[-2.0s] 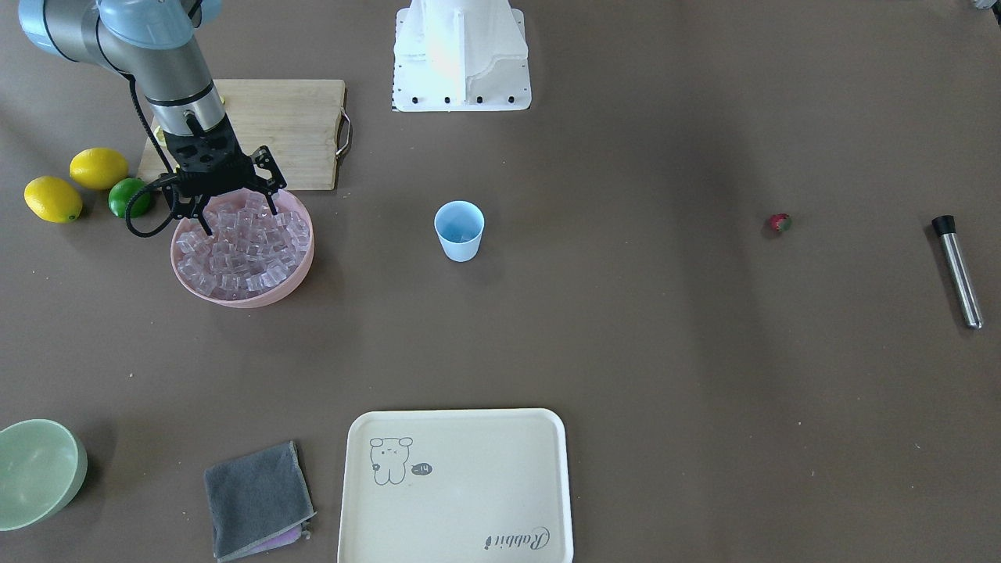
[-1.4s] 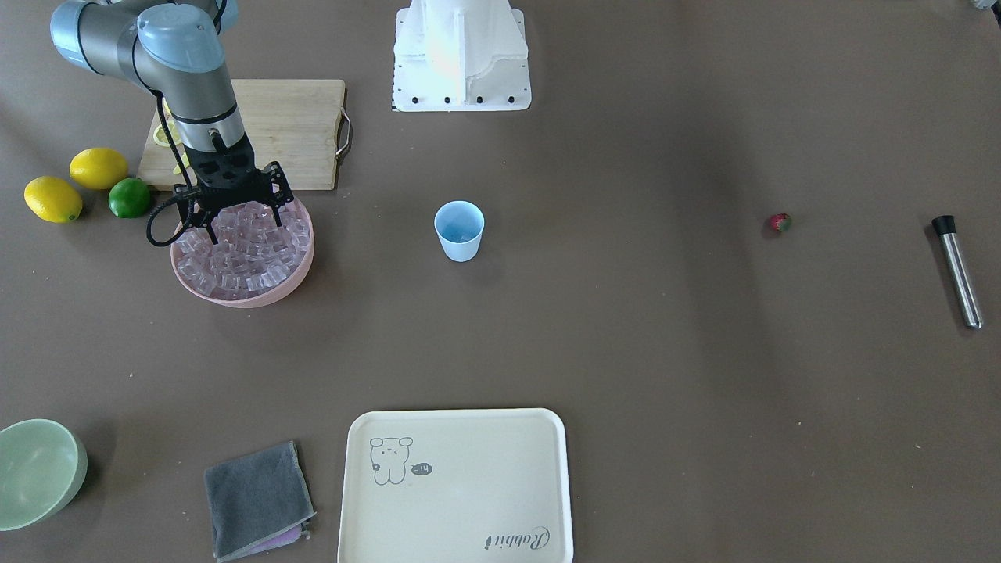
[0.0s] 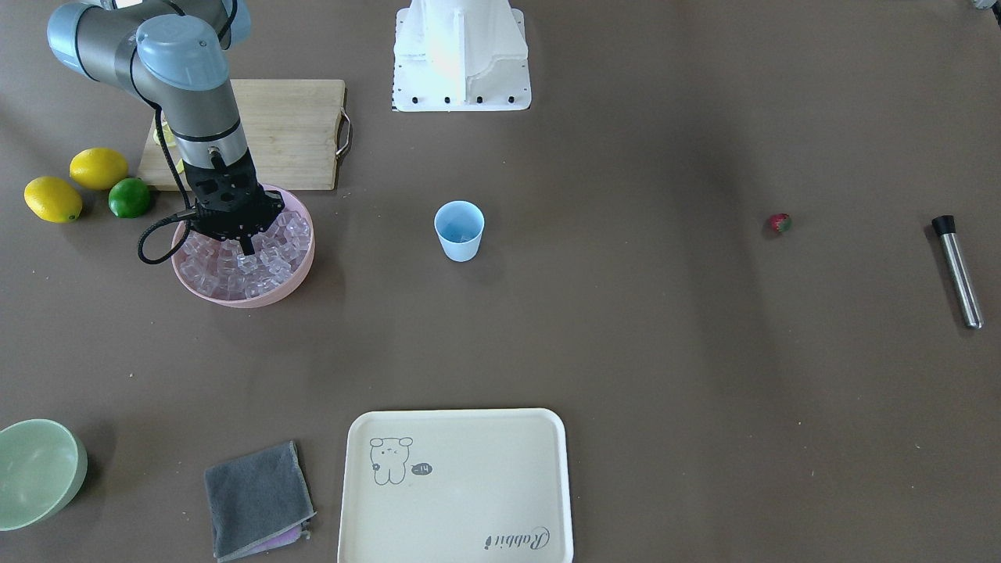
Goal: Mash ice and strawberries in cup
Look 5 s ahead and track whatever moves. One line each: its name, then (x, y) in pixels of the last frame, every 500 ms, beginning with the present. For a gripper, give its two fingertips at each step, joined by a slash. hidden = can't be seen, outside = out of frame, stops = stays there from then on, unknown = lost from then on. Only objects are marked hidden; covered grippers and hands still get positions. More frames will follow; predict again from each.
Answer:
clear ice cube: (242, 261) (242, 261) (242, 261) (242, 261) (241, 263) (240, 264) (247, 259) (261, 251) (274, 242) (329, 232) (399, 222)
robot's left gripper: outside outside outside outside outside outside outside outside outside outside/(999, 253) outside/(982, 256)
robot's right gripper: (250, 252)/(250, 252) (255, 253)/(244, 256) (271, 250)/(214, 262) (275, 258)/(217, 269) (265, 264)/(233, 271) (253, 265)/(229, 270) (247, 259)/(232, 262) (244, 248)/(228, 251) (274, 242)/(257, 246) (344, 231)/(327, 237) (410, 214)/(395, 221)

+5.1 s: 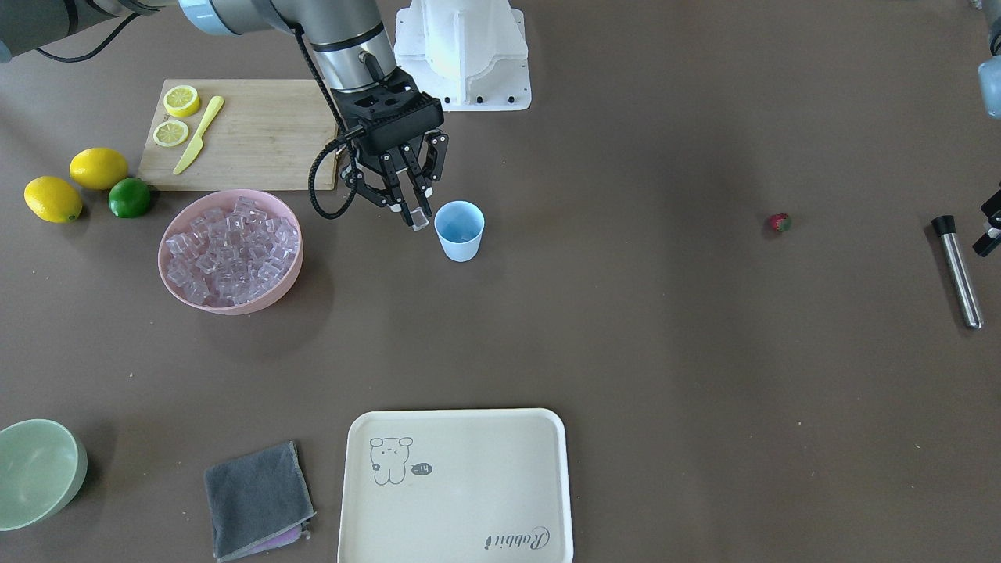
clear ice cube: (419, 219) (434, 215) (448, 212) (457, 215) (457, 226) (457, 236) stops
robot's left gripper: outside/(980, 256) outside/(979, 257) outside/(979, 257) outside/(979, 255) outside/(981, 255) outside/(979, 253) outside/(966, 241) (991, 265)/(929, 238) (887, 277)/(831, 254) (812, 282)/(759, 264) (813, 265)/(763, 243)
robot's right gripper: (425, 216)/(411, 223) (449, 213)/(436, 220) (459, 209)/(447, 216) (464, 205)/(453, 212) (475, 206)/(451, 222) (471, 207)/(423, 239) (389, 239)/(328, 274) (240, 279)/(164, 314) (110, 309)/(22, 339) (23, 332)/outside (2, 358)/outside

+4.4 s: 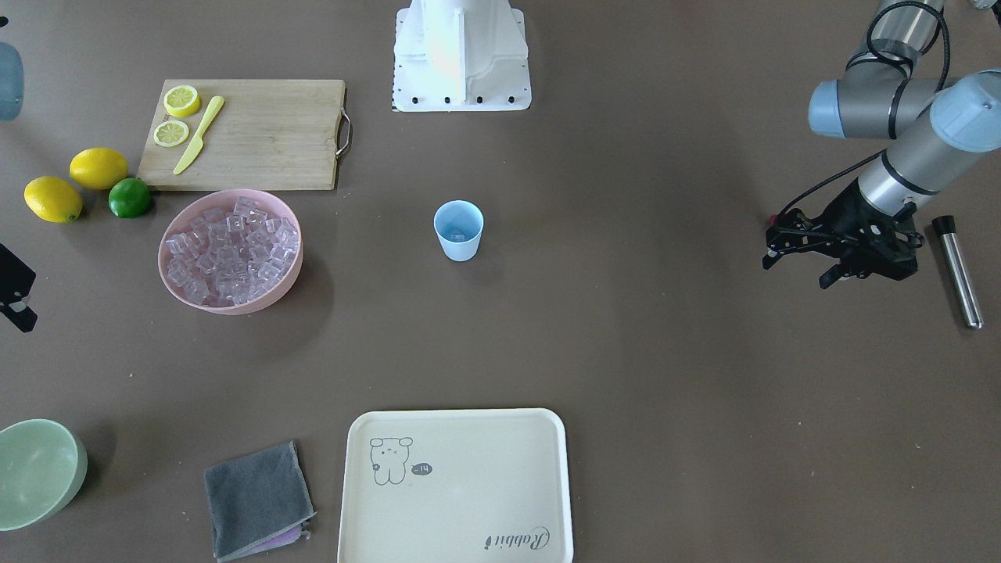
red strawberry: (779, 224) (779, 224) (779, 224) (779, 224) (779, 224) (779, 224) (779, 227) (778, 237) (777, 247) (713, 251) (649, 256)
robot's left gripper: (818, 283)/(765, 265) (810, 268)/(760, 246) (827, 252)/(780, 227) (807, 240)/(765, 211) (796, 233)/(758, 204) (795, 231)/(761, 205) (789, 229)/(764, 208) (789, 227)/(776, 215) (783, 252)/(768, 239) (742, 277)/(726, 262) (672, 283)/(654, 266)
robot's right gripper: (28, 328)/outside (4, 357)/outside outside outside outside outside outside outside (1, 328)/outside (6, 326)/outside (9, 325)/outside

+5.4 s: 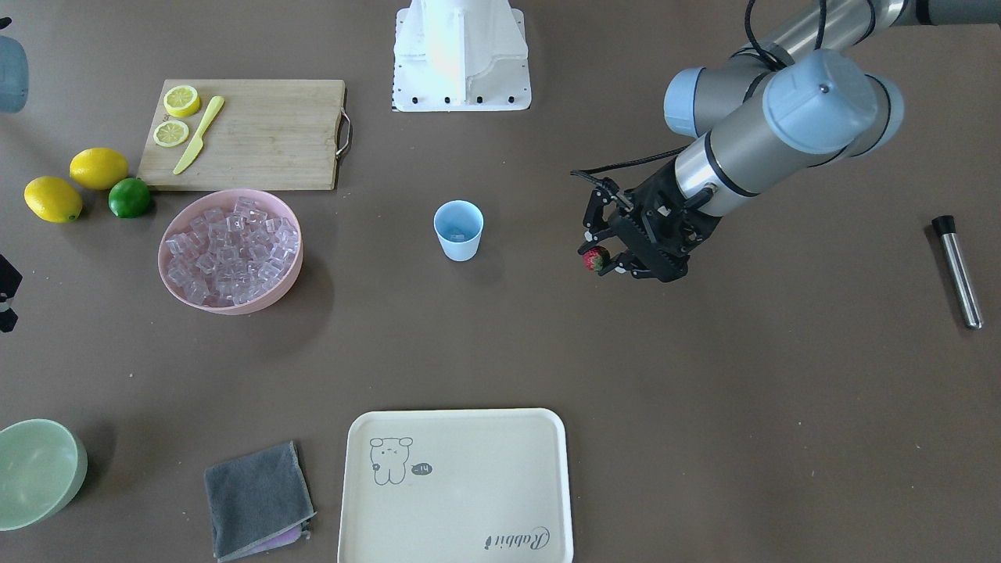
red strawberry: (594, 260) (532, 244) (484, 230) (468, 220) (463, 220) (466, 227) stops
robot's left gripper: (598, 270)/(581, 252) (530, 253)/(515, 236) (482, 238)/(467, 222) (467, 226)/(453, 211) (466, 223)/(452, 208) (479, 238)/(452, 209) (571, 283)/(527, 241) (778, 340)/(723, 304) (978, 357)/(917, 324) outside/(994, 325) outside
robot's right gripper: (8, 327)/outside (9, 328)/outside (10, 329)/outside (12, 330)/outside (13, 330)/outside (13, 328)/outside (18, 325)/outside outside outside outside outside

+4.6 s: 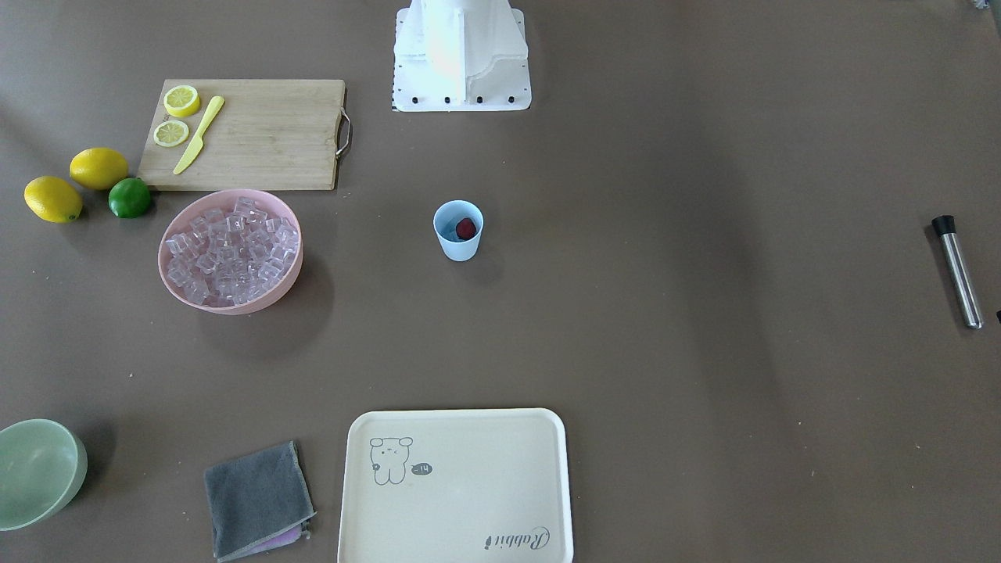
robot's left gripper: outside/(999, 324) outside outside/(989, 288) (995, 303)/(943, 286) (996, 302)/(943, 287) (998, 299)/(950, 288) (997, 296)/(958, 288) (999, 298)/(960, 292) (999, 301)/(960, 296) (996, 303)/(957, 299) (980, 305)/(961, 303)

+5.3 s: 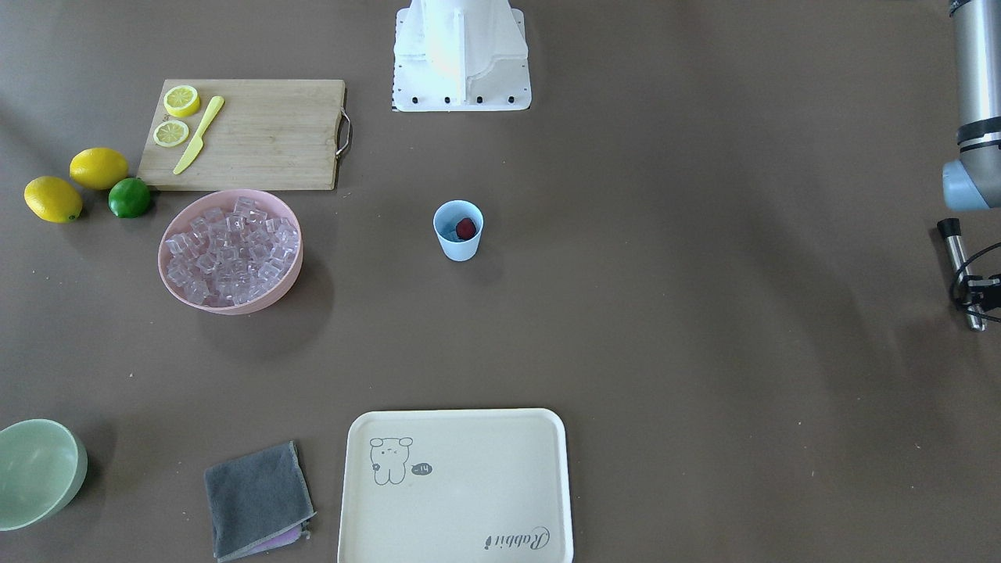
steel muddler with black tip: (963, 275) (946, 317) (929, 359) (847, 360) (739, 345) (648, 301) (564, 244) (489, 196) (477, 196) (465, 197) (460, 196)
robot's left gripper: (981, 307)/(964, 305) outside/(984, 332) (972, 399)/(950, 392) (832, 415)/(812, 402) (734, 386)/(717, 369) (631, 324)/(619, 305) (527, 247)/(518, 226) (480, 205)/(472, 183) (459, 191)/(452, 169) (459, 198)/(451, 176) (450, 195)/(442, 175)

